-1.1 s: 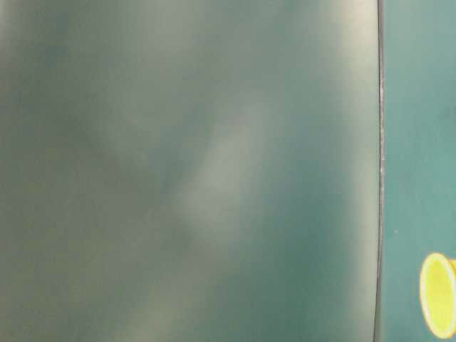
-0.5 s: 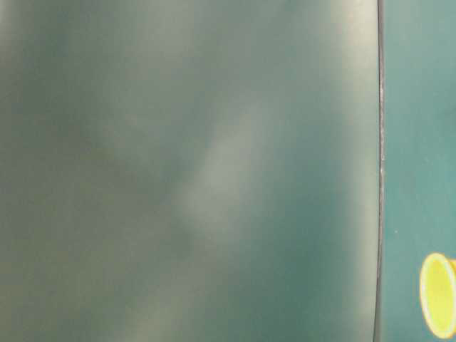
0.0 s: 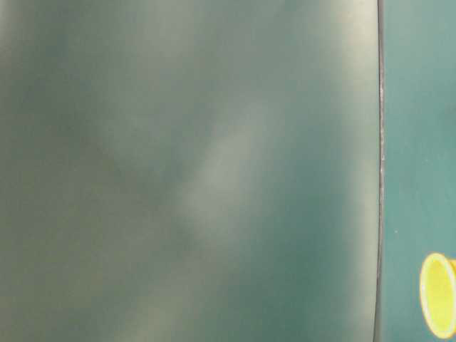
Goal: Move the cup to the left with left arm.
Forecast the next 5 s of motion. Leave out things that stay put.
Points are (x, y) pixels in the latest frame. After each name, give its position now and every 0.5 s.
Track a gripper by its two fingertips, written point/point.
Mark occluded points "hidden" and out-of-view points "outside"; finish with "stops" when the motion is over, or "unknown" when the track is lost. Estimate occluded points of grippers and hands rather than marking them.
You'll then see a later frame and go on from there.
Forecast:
yellow plastic cup: (442, 295) (442, 295) (442, 295) (441, 292) (440, 281) (439, 272) (425, 265) (420, 302) (413, 337) hidden hidden
black two-finger gripper: outside outside (420, 332)/(455, 341) (437, 318)/(455, 336) (440, 286)/(455, 317) (443, 269)/(455, 296) (425, 264)/(455, 271) (420, 300)/(455, 314) outside outside outside

